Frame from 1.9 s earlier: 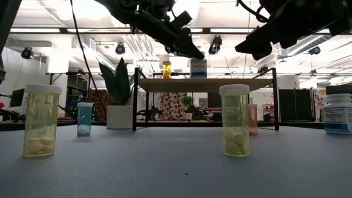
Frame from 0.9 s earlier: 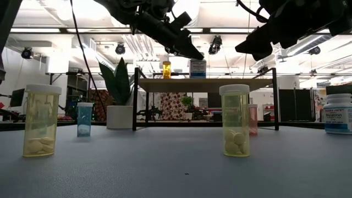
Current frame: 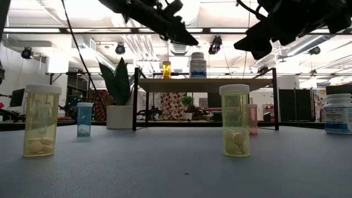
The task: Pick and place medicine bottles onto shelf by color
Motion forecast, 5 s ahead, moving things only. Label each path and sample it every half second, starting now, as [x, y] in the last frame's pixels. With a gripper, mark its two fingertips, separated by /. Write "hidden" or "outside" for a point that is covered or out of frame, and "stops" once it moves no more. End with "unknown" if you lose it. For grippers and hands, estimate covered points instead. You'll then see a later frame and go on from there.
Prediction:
white melatonin bottle: [198, 65] [198, 65] [198, 65] [198, 66] [202, 66] [213, 66] stops
robot's left gripper: [192, 43]/[195, 43] [178, 7]/[178, 5] [155, 3]/outside [148, 2]/outside [148, 3]/outside stops
robot's right gripper: [247, 33]/[236, 45] [222, 27]/[220, 29] [198, 35]/[198, 35] [195, 50]/[195, 50] [200, 57]/[200, 57] [213, 55]/[213, 55] [212, 52]/[212, 52] [216, 25]/[216, 25] [244, 50]/[244, 50] [262, 89]/[259, 90] [253, 99]/[249, 98]

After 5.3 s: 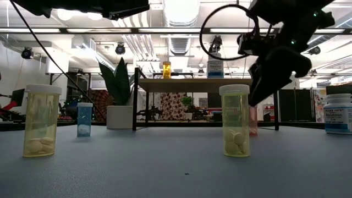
pink pill bottle: [251, 120] [251, 120] [250, 118] [215, 59] [188, 35] [189, 66] [190, 73] [192, 75] [194, 75] stops
robot's right gripper: [251, 105]/[247, 104] [251, 110]/[248, 109] [249, 107]/[247, 107] [213, 33]/[212, 37] [185, 26]/[186, 28] [188, 62]/[190, 63] [188, 68]/[191, 69] [192, 71]/[195, 71] [192, 70]/[196, 71] [193, 51]/[198, 54] [200, 21]/[200, 29]

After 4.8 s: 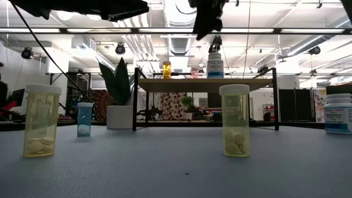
yellow pill bottle: [235, 120] [235, 120] [235, 120] [235, 120] [235, 120] [236, 120] [232, 105] [182, 34] [178, 40] [190, 52] [196, 64]
robot's left gripper: [147, 8]/[146, 5] [147, 10]/[145, 5] [140, 21]/[133, 12] outside outside outside outside outside outside stops
robot's right gripper: [195, 33]/[198, 39] [205, 8]/[202, 19] [229, 38]/[216, 48] [263, 49]/[236, 62] [258, 90]/[225, 98] [243, 89]/[223, 94] [236, 74]/[220, 80] [180, 17]/[180, 23] [175, 30]/[177, 33] [188, 41]/[187, 44] [193, 54]/[193, 57]

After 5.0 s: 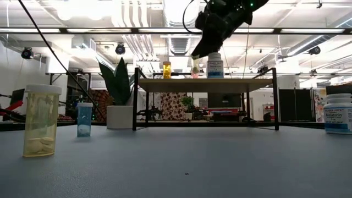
robot's left gripper: outside outside outside outside outside outside outside outside outside outside [188, 39]/[188, 39]
robot's right gripper: [193, 54]/[193, 57] [193, 56]/[193, 58] [191, 61]/[191, 63] [192, 61]/[191, 64] [192, 50]/[191, 55] [218, 42]/[215, 46] [222, 58]/[222, 58] [224, 61]/[224, 61] [224, 58]/[224, 58] [238, 39]/[238, 40] [250, 43]/[250, 43]

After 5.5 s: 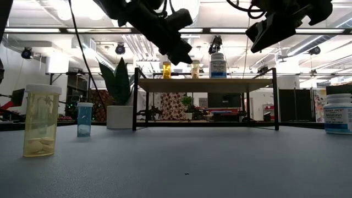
robot's left gripper: [190, 61]/[190, 61] [189, 61]/[189, 61] [187, 38]/[187, 38] [158, 18]/[158, 18] [147, 16]/[147, 16] stops
robot's right gripper: [253, 50]/[253, 50] [252, 50]/[251, 50] [234, 37]/[234, 37] [195, 33]/[195, 33] [187, 51]/[187, 51] [189, 56]/[189, 56] [191, 58]/[191, 58] [192, 58]/[192, 58] [193, 59]/[193, 59] [195, 59]/[195, 59] [194, 45]/[194, 45]

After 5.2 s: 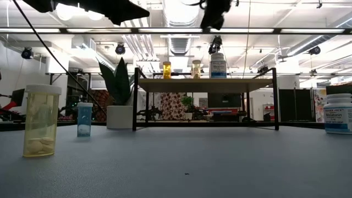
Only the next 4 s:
pink pill bottle: hidden hidden hidden hidden hidden hidden hidden [258, 36] [245, 59]
robot's left gripper: [148, 13]/[148, 13] [148, 5]/[148, 5] outside outside stops
robot's right gripper: [202, 28]/[202, 28] [260, 25]/[260, 25] outside outside outside outside [343, 65]/[341, 72] [261, 25]/[260, 29] [248, 53]/[249, 53]

